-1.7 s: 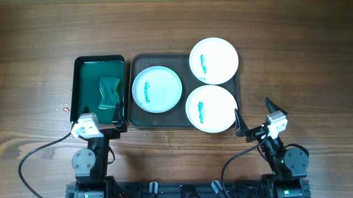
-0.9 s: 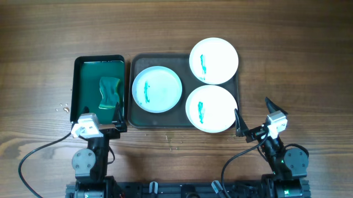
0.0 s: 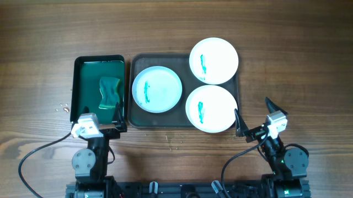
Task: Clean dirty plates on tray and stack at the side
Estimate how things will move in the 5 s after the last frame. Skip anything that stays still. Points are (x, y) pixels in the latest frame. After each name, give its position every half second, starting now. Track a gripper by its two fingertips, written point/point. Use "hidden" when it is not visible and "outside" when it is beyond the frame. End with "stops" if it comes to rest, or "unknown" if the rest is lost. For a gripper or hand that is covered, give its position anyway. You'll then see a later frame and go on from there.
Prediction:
green sponge: (110, 93) (110, 93) (110, 93) (110, 93) (110, 93) (110, 93) (110, 93) (110, 93) (110, 93) (109, 97) (103, 86)
robot's left gripper: (88, 107)/(116, 104) (87, 107)/(116, 104) (86, 108)/(116, 104) (84, 91)/(114, 83) (90, 87)/(118, 80) (84, 92)/(110, 79) (84, 94)/(110, 81) (86, 94)/(110, 85) (99, 96)/(115, 91) (113, 97)/(113, 97) (106, 84)/(106, 84)
robot's right gripper: (237, 109)/(265, 98) (237, 109)/(266, 98) (236, 105)/(264, 93) (234, 81)/(261, 75) (204, 73)/(219, 73) (179, 76)/(187, 77) (177, 86)/(181, 87) (180, 87)/(180, 87) stops

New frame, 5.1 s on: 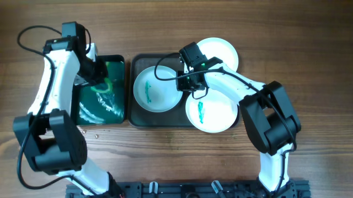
green sponge: (101, 84) (110, 86) (149, 90) (151, 97) (152, 95) (155, 95) (158, 94) (154, 91) (150, 89) (147, 87) (133, 79)
robot's left gripper: (103, 81)/(103, 81) (108, 81)/(108, 81) (150, 85)/(150, 85) (153, 94)/(153, 94) (155, 93)/(155, 92) (151, 94)/(152, 94) (169, 87)/(169, 87) (154, 95)/(154, 95) (174, 88)/(175, 88) (145, 92)/(145, 92) (134, 73)/(134, 73)

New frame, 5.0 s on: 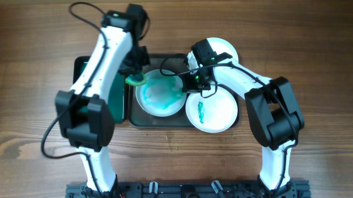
green sponge: (135, 79) (118, 80) (114, 80) (111, 80) (110, 80) (122, 78) (141, 77) stops
light blue plate: (161, 93) (167, 84) (171, 69) (176, 55) (169, 68) (178, 64) (245, 51) (271, 76) (267, 84) stops
robot's left gripper: (136, 73)/(136, 73) (110, 74)/(111, 74) (110, 73)/(110, 73) (110, 73)/(110, 73) (110, 73)/(110, 73) (120, 71)/(121, 71) (142, 71)/(142, 71) stops
robot's right gripper: (184, 90)/(184, 90) (184, 79)/(184, 79) (189, 63)/(189, 63) (190, 53)/(190, 53) (187, 55)/(188, 55) (196, 64)/(197, 63) (272, 59)/(272, 59) (287, 96)/(287, 97) (278, 96)/(289, 105) (243, 102)/(253, 105) (233, 109)/(240, 110)

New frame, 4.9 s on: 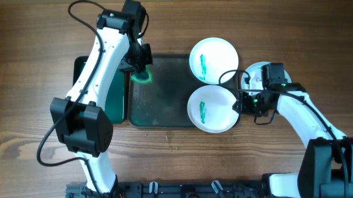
green sponge: (142, 76) (142, 76) (142, 76) (142, 76) (144, 79) (157, 93) (165, 104) (167, 105) (165, 99) (166, 95) (167, 98)
white plate: (213, 109) (212, 109) (199, 108) (176, 100) (175, 100) (174, 97) (175, 96) (174, 95) (173, 94) (172, 94) (171, 97)
robot's left gripper: (143, 70)/(143, 70) (143, 70)/(143, 70) (143, 70)/(143, 70) (143, 70)/(143, 70) (143, 70)/(143, 70) (159, 85)/(159, 85) (166, 104)/(166, 104) (183, 102)/(183, 102) (163, 95)/(163, 95) (180, 94)/(180, 94) (157, 95)/(157, 95)
robot's right gripper: (234, 108)/(241, 109) (237, 111)/(238, 111) (225, 111)/(225, 111) (200, 101)/(200, 101) (196, 98)/(200, 99) (197, 99)/(197, 99) (197, 99)/(197, 99) (197, 98)/(198, 98) (195, 98)/(196, 98) stops

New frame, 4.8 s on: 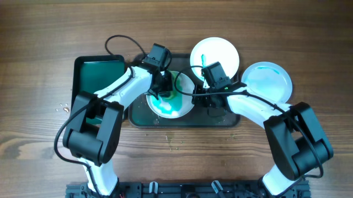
green sponge: (167, 93) (168, 104) (160, 99) (150, 89) (144, 83) stops
white plate: (171, 95) (171, 100) (175, 101) (180, 100) (190, 92) (208, 72) (224, 54) (222, 59) (233, 66) (271, 71) (266, 84)
robot's left gripper: (165, 89)/(165, 89) (164, 103)/(164, 103) (169, 102)/(169, 102) (146, 84)/(146, 84) (141, 76)/(141, 76) stops
robot's right gripper: (194, 98)/(195, 98) (194, 99)/(194, 100) (194, 99)/(194, 99) (197, 103)/(197, 103) (220, 93)/(220, 93) (241, 76)/(241, 76) (245, 59)/(245, 59) (248, 57)/(249, 56) (250, 72)/(250, 72) (297, 82)/(297, 83) (287, 89)/(296, 97)

